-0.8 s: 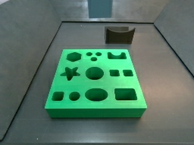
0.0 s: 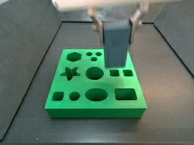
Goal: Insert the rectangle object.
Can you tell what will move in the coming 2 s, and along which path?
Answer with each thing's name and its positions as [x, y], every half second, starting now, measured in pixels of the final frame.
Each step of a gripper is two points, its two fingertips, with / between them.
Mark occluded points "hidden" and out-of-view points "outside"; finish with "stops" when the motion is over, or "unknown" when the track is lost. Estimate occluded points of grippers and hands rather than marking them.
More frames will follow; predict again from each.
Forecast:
blue rectangular block: [116, 44] [124, 58] [131, 72] [132, 79] [123, 85]
green shape-sorting board: [95, 82] [95, 82] [95, 82] [95, 82] [92, 80]
robot gripper: [102, 44]/[131, 43] [110, 58]/[139, 57] [118, 73]/[147, 71] [119, 81]/[148, 79] [111, 86]/[138, 85]

